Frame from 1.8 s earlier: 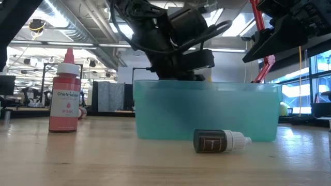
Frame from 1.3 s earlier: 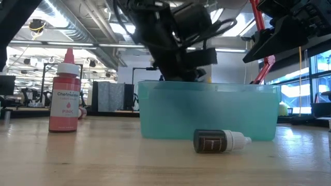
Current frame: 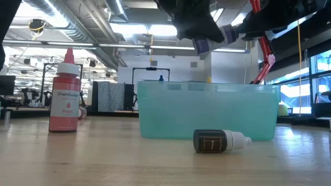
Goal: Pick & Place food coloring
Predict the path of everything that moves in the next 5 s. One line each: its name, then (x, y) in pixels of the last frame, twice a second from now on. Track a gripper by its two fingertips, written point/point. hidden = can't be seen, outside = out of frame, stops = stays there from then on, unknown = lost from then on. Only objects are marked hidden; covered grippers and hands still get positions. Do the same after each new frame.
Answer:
purple food coloring bottle: (219, 38) (218, 38) (219, 34) (204, 63) (197, 93) (194, 101) stops
robot's left gripper: (219, 44)/(222, 40) (217, 45)/(221, 41) (177, 37)/(180, 31) (154, 39)/(157, 30) (143, 49)/(146, 41) (143, 50)/(145, 43) (142, 51)/(143, 45) (135, 59)/(134, 54) (142, 35)/(132, 24) (136, 12)/outside (116, 37)/(100, 22)
robot's right gripper: (235, 32)/(229, 36) (233, 29)/(229, 33) (232, 25)/(229, 30) (211, 49)/(210, 52) (200, 76)/(198, 77) (197, 85)/(193, 85) (197, 70)/(193, 70) (211, 38)/(209, 39) (225, 52)/(222, 52) (234, 52)/(233, 53) (235, 57)/(233, 57)

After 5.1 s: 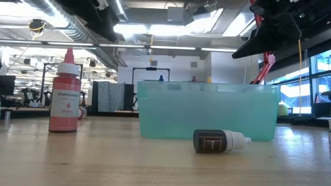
pink food coloring bottle: (66, 95) (66, 95) (66, 95) (67, 95) (83, 83) (150, 43) (176, 71) (175, 92) (175, 102) stops
robot's left gripper: (113, 41)/(98, 27) (88, 74)/(70, 66) (83, 77)/(66, 69) (80, 83)/(64, 78) (80, 80)/(69, 76) (160, 15)/(158, 9) (174, 66)/(173, 66) (172, 84)/(171, 85) stops

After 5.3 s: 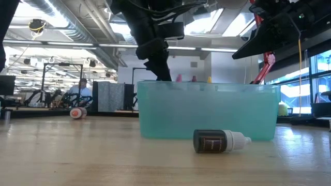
robot's left gripper: (171, 84)/(170, 85) (168, 81)/(168, 84) (181, 65)/(178, 63) (176, 104)/(174, 106) (172, 102)/(170, 106) (165, 99)/(162, 101) (133, 58)/(139, 57) (97, 83)/(108, 82) (90, 87)/(102, 84) (82, 94)/(93, 93) (71, 107)/(84, 108)

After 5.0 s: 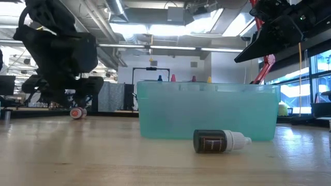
orange food coloring bottle: (78, 113) (78, 113) (78, 113) (77, 113) (78, 112) (99, 88) (89, 87) (69, 92) (49, 97) stops
robot's left gripper: (71, 107)/(84, 108) (67, 113)/(81, 114) (63, 117)/(78, 118) (65, 117)/(77, 118) (67, 116)/(76, 118) (88, 85)/(93, 86) (39, 62)/(42, 60) (42, 82)/(44, 81) (41, 83)/(42, 82) (35, 71)/(37, 68) (72, 63)/(74, 63)

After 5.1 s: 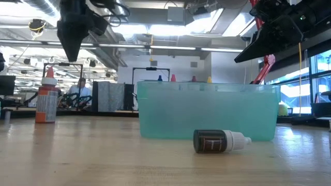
orange food coloring bottle: (48, 97) (48, 97) (48, 97) (48, 97) (48, 97) (47, 97) (64, 86) (140, 47) (168, 67) (165, 87) (174, 90)
robot's left gripper: (72, 63)/(74, 62) (73, 64)/(77, 63) (64, 62)/(73, 59) (51, 68)/(62, 68) (47, 80)/(59, 82) (45, 84)/(55, 86) (53, 79)/(57, 79) (137, 33)/(139, 28) (163, 57)/(164, 54) (160, 76)/(162, 76) (168, 75)/(170, 74)

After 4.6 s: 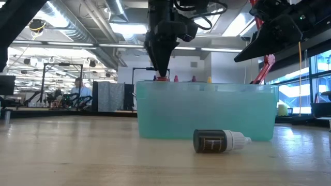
orange food coloring bottle: (165, 91) (175, 90) (182, 92) (182, 93) (181, 96) (183, 101) (180, 102) (179, 102) (179, 102) hidden hidden
robot's left gripper: (160, 76)/(162, 76) (171, 76)/(173, 75) (180, 76)/(182, 75) (179, 78)/(181, 77) (177, 80)/(180, 79) (178, 80)/(180, 78) (163, 70)/(163, 68) (174, 86)/(172, 84) (176, 96)/(176, 98) (182, 105)/(184, 107) (172, 112)/(174, 115)

